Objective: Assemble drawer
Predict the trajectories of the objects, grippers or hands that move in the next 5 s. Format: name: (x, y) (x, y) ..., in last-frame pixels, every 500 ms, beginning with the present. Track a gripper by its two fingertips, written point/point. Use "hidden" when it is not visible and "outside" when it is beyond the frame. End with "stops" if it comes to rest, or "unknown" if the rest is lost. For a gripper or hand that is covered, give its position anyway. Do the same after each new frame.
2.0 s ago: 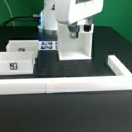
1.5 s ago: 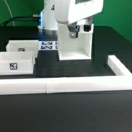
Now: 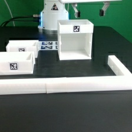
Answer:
white drawer housing box: (75, 40) (75, 40) (75, 40) (75, 40) (75, 40) (74, 40) (74, 41) (75, 46) (77, 51) stops
robot gripper: (78, 17)/(101, 16) (78, 18)/(100, 17) (78, 21)/(100, 20) (78, 25)/(98, 25) (84, 26)/(93, 26) (86, 26)/(90, 26) (87, 27)/(91, 27) (89, 31)/(94, 31) (92, 35)/(97, 34) (93, 35)/(98, 35) (95, 35)/(99, 36)

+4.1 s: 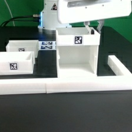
white drawer housing box: (78, 52) (77, 51) (78, 51) (82, 50) (89, 49) (93, 49) (94, 51) (97, 54) (102, 57) stops
robot gripper: (93, 36)/(98, 35) (94, 35)/(99, 35) (95, 35)/(100, 36) (96, 36)/(101, 37) (100, 37)/(103, 38) (102, 37)/(105, 38) (103, 39)/(106, 41) (106, 43)/(109, 45) (110, 46)/(114, 48) (110, 46)/(117, 50) (108, 44)/(121, 52)

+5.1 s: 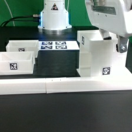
robot gripper: (108, 44)/(121, 52) (102, 33)/(120, 37) (93, 28)/(116, 28) (78, 30)/(107, 27) (60, 31)/(88, 29) (42, 33)/(70, 31) (37, 38)/(64, 36) (28, 48)/(54, 47) (24, 55)/(50, 53) (22, 57)/(48, 56) (20, 63)/(45, 61)

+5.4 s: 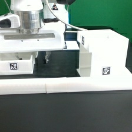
white drawer with knob: (16, 63) (16, 63) (16, 63) (20, 61) (24, 60) (30, 62) (37, 65) (41, 66) (47, 67) (51, 67) (58, 68)
robot gripper: (21, 65)/(45, 64) (28, 65)/(38, 64) (31, 65)/(35, 64) (34, 61)/(39, 61) (37, 59)/(42, 58) (40, 61)/(44, 59) (42, 62)/(45, 61) (43, 63)/(45, 61) (46, 65)/(47, 63) (49, 65)/(49, 63) (54, 66)/(54, 64)

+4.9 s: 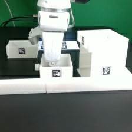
white drawer with knob: (56, 67) (64, 68) (66, 69) (70, 70) (71, 69) (72, 69) stops
robot gripper: (53, 66)/(53, 64) (58, 67)/(58, 64) (60, 68)/(59, 66) (62, 68)/(61, 66) (64, 68)/(63, 66) (66, 68)/(65, 66) (68, 68)/(68, 66) stops

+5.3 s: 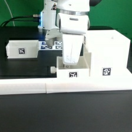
white drawer with knob: (73, 70) (73, 70) (73, 69) (71, 69) (66, 70) (62, 70) (62, 70) (64, 70) (67, 70) stops
robot gripper: (67, 69)/(67, 66) (67, 69)/(67, 66) (67, 69)/(66, 66) (66, 69)/(65, 66) (61, 69)/(61, 67) (58, 69)/(58, 67) (59, 69)/(59, 67) (60, 69)/(61, 67) (62, 69)/(62, 67) stops

